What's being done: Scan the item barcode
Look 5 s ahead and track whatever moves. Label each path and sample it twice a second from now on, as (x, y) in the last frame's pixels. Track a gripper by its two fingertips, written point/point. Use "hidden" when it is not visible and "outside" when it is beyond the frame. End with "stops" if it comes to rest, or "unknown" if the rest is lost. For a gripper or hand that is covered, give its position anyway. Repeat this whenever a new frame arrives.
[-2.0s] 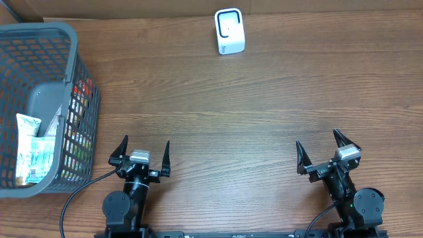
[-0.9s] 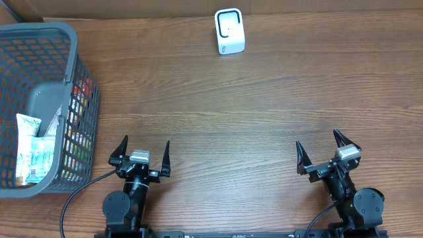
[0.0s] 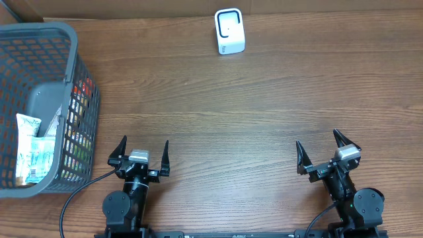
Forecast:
robot's left gripper: (128, 137)/(163, 142) (128, 138)/(163, 141) (127, 136)/(163, 140) (117, 130)/(156, 133) (118, 102)/(158, 108) (99, 71)/(144, 73) (60, 73)/(106, 66) outside (4, 143)/(31, 120) (15, 144)/(48, 130) (21, 151)/(52, 145)

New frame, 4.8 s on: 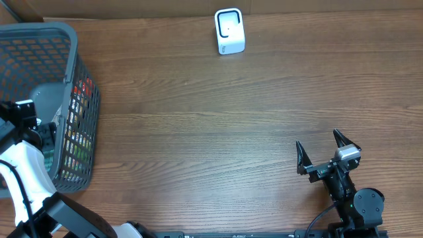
teal snack packet: (43, 159) (43, 159) (43, 159) (67, 124) (91, 88) (145, 88) (197, 112) (205, 113) stops
robot's left gripper: (17, 144)/(50, 138) (34, 156)/(62, 151) (50, 153)/(51, 153) (29, 110)/(31, 109) (14, 57)/(17, 56) (157, 76)/(159, 75) (197, 105)/(205, 104) (186, 83)/(204, 80) (63, 89)/(85, 78) (3, 86)/(25, 73) (30, 94)/(59, 85)

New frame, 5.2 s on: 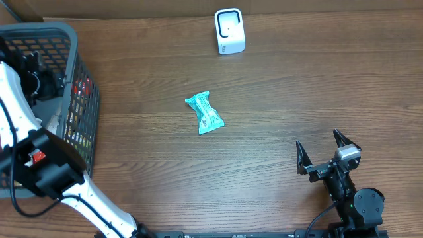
long orange-ended pasta pack: (62, 126) (62, 126) (62, 126) (62, 126) (62, 126) (62, 126) (62, 126) (62, 126) (56, 118) (47, 101) (32, 88)
robot's left gripper: (40, 102)/(71, 93) (56, 110)/(80, 104) (59, 103)/(83, 97) (21, 73)/(52, 66) outside/(10, 33) (23, 82)/(57, 78) (40, 114)/(72, 110) (58, 117)/(85, 114) (67, 113)/(69, 112) (33, 89)/(36, 88) (4, 68)/(8, 66)

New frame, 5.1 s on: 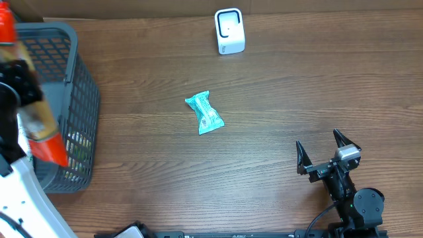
long orange-ended pasta pack: (30, 86) (124, 108) (153, 131) (163, 136) (169, 134) (174, 132) stops
robot's left gripper: (14, 69)/(18, 68) (128, 86)/(131, 86) (158, 121)/(161, 121) (170, 129)/(172, 129) (171, 123)/(173, 122) (161, 120)/(181, 117) (127, 65)/(165, 61) outside/(28, 90) (22, 147)/(49, 119) (45, 154)/(69, 134) (65, 160)/(84, 146)

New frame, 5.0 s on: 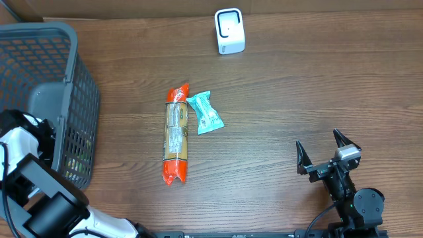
teal snack packet: (205, 113) (205, 113) (205, 113) (205, 113) (205, 113) (205, 113) (211, 113) (217, 112) (232, 112) stops
long orange-ended pasta pack: (176, 134) (176, 134) (176, 134) (176, 134) (176, 134) (176, 134) (185, 132) (193, 131) (208, 131) stops
green snack pouch: (73, 151) (58, 142) (25, 108) (21, 69) (91, 79) (126, 106) (150, 122) (173, 138) (178, 138) stops
robot's left gripper: (64, 161)/(85, 146) (73, 150)/(75, 148) (22, 107)/(24, 105) (15, 53)/(17, 52) (97, 71)/(98, 71) (134, 100)/(135, 100) (151, 130)/(152, 130) (173, 130)/(182, 128) (147, 95)/(176, 89) outside/(46, 66) outside/(22, 103)

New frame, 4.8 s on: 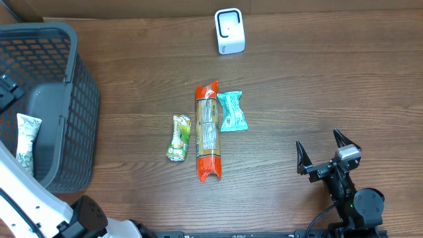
white tube with gold cap: (26, 149) hidden hidden hidden hidden hidden hidden hidden (245, 106) (255, 124) (249, 125)
robot's left gripper: outside/(9, 93) outside/(34, 111) (6, 126)/(44, 114) (12, 147)/(47, 137) (34, 152)/(35, 152) (44, 120)/(45, 120) (0, 50)/(2, 50) (173, 77)/(174, 77) (252, 106)/(252, 106) (252, 119)/(268, 118) (224, 63)/(249, 64)

